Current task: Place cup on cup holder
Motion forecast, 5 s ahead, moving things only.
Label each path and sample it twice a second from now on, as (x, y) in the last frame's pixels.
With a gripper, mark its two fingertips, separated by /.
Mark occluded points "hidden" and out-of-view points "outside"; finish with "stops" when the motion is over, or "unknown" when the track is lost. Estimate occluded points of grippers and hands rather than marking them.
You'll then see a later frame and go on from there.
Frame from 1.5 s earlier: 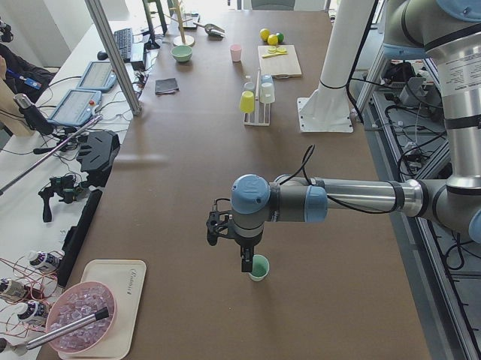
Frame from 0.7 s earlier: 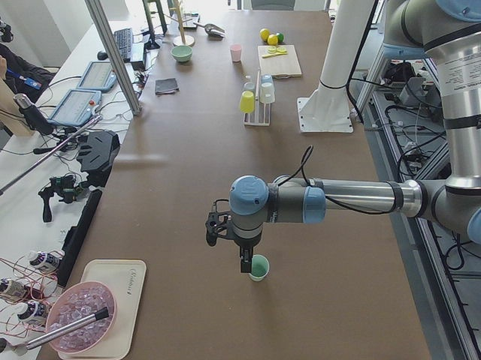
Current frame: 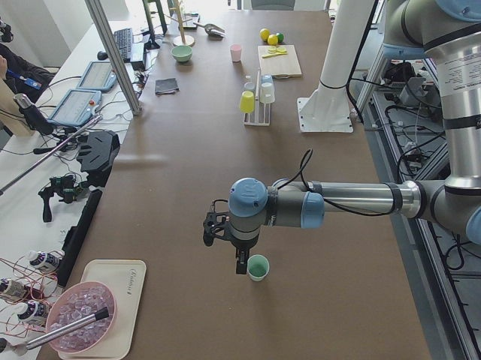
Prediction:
robot's left gripper: (241, 268)/(243, 240) (240, 267)/(243, 240) (235, 259)/(240, 233) (227, 246)/(237, 223) (228, 234)/(242, 216) (219, 239)/(241, 229) (214, 244)/(239, 238) (213, 239)/(238, 236) (225, 235)/(250, 233) (238, 246)/(262, 244) (244, 261)/(269, 259)
robot's right gripper: (230, 8)/(234, 3) (231, 8)/(235, 3) (232, 8)/(235, 3) (230, 8)/(234, 2) (228, 10)/(230, 3) (230, 18)/(230, 11) (233, 27)/(231, 19) (232, 30)/(227, 21) (232, 34)/(224, 26) (232, 35)/(222, 27) (234, 39)/(225, 32)

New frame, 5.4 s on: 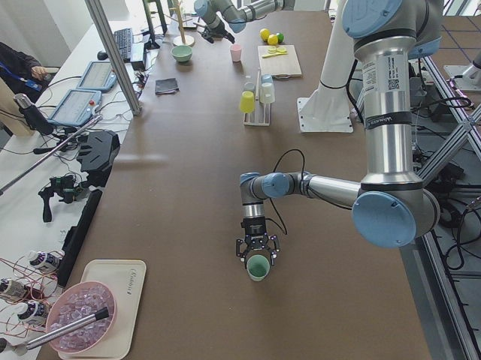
green cup: (258, 268) (259, 268) (260, 268) (262, 269) (265, 271) (267, 274) (271, 277) (261, 270) (248, 259) (235, 249) (219, 228)
robot's left gripper: (247, 269)/(271, 266) (249, 273)/(273, 270) (250, 272)/(274, 270) (253, 277)/(277, 274) (254, 279)/(278, 276) (256, 284)/(281, 281) (257, 286)/(281, 283) (259, 287)/(279, 285) (253, 282)/(271, 280) (226, 261)/(243, 258) (203, 230)/(220, 229)
robot's right gripper: (235, 44)/(225, 38) (235, 47)/(225, 41) (235, 48)/(225, 43) (234, 50)/(224, 45) (235, 52)/(224, 48) (237, 54)/(227, 50) (238, 54)/(228, 50) (238, 55)/(228, 51) stops

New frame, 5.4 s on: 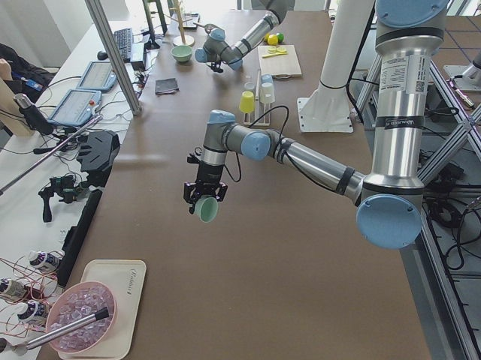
green cup: (206, 209) (202, 198) (198, 186) (206, 160) (213, 134) (229, 109) (248, 85) (258, 73) (261, 74) (264, 75) (266, 78)
robot's left gripper: (192, 214)/(209, 213) (186, 201)/(201, 198) (183, 190)/(198, 186) (189, 173)/(204, 169) (201, 143)/(216, 140) (224, 110)/(240, 109) (247, 82)/(262, 82) (249, 72)/(264, 71) (251, 71)/(265, 71) (258, 74)/(271, 76) (260, 77)/(273, 79)
robot's right gripper: (241, 57)/(231, 53) (241, 56)/(231, 52) (241, 55)/(231, 52) (242, 54)/(231, 51) (242, 53)/(231, 50) (243, 53)/(232, 50) (244, 53)/(233, 50) (245, 53)/(234, 51) (244, 53)/(236, 51) (244, 50)/(235, 49) (244, 48)/(235, 46)

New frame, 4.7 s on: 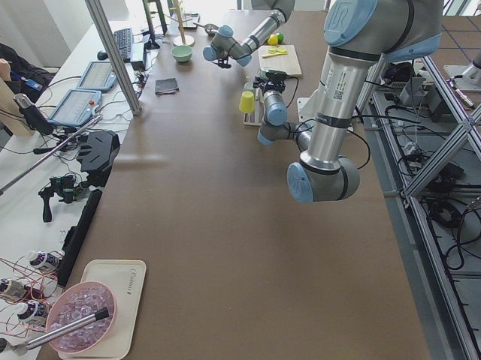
green cup: (265, 76) (267, 79) (268, 82) (268, 83) (268, 83) (268, 84) (268, 84) (267, 92) (267, 102) stops
pink cup: hidden hidden (229, 54) (222, 56) (215, 57) (213, 56) (214, 54) (219, 57) (226, 61) (232, 63) (237, 65)
robot's left gripper: (260, 76)/(273, 77) (260, 80)/(273, 81) (262, 84)/(275, 86) (263, 85)/(275, 86) (263, 85)/(275, 86) (263, 85)/(275, 86) (261, 85)/(278, 87) (256, 79)/(274, 81) (231, 86)/(249, 86) (212, 134)/(230, 131) (203, 189)/(220, 181)
robot's right gripper: (244, 49)/(235, 47) (243, 49)/(234, 48) (235, 57)/(226, 56) (227, 62)/(217, 61) (221, 63)/(211, 61) (219, 64)/(208, 62) (220, 60)/(209, 58) (225, 63)/(213, 62) (232, 66)/(220, 65) (238, 68)/(226, 67) (244, 69)/(231, 69)

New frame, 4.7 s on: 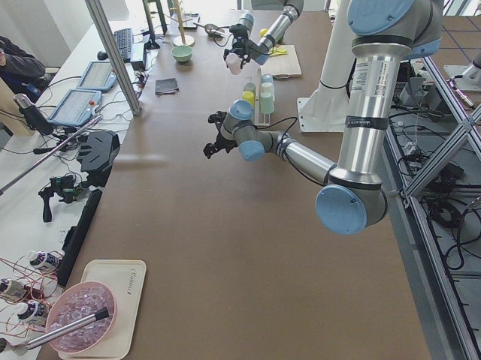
pink cup: (234, 64) (239, 67) (243, 69) (246, 71) (246, 71) (248, 77) (249, 83) stops
robot's left gripper: (209, 158)/(226, 153) (205, 215)/(221, 202) (219, 265)/(226, 240) (232, 273)/(231, 246) (234, 280)/(234, 252) stops
robot's right gripper: (240, 68)/(228, 67) (246, 71)/(233, 70) (250, 74)/(237, 74) (252, 75)/(240, 74) (253, 75)/(240, 75) (254, 74)/(240, 73) (256, 69)/(239, 69) (256, 56)/(240, 56) (251, 33)/(239, 33) (242, 20)/(238, 17) (245, 10)/(246, 5)

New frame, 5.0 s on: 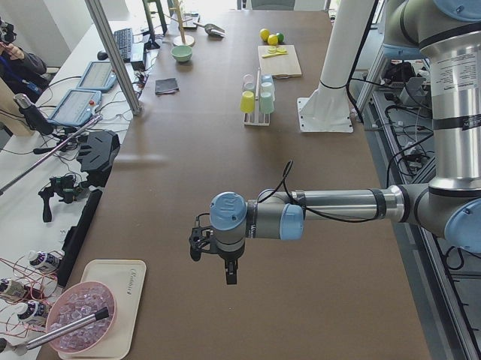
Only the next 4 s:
robot's left gripper: (232, 278)/(232, 250) (227, 275)/(229, 248) (225, 274)/(227, 246) (223, 273)/(226, 245) (224, 274)/(227, 247) (224, 275)/(227, 247) (226, 275)/(228, 248) (228, 276)/(231, 249) (230, 279)/(232, 251)

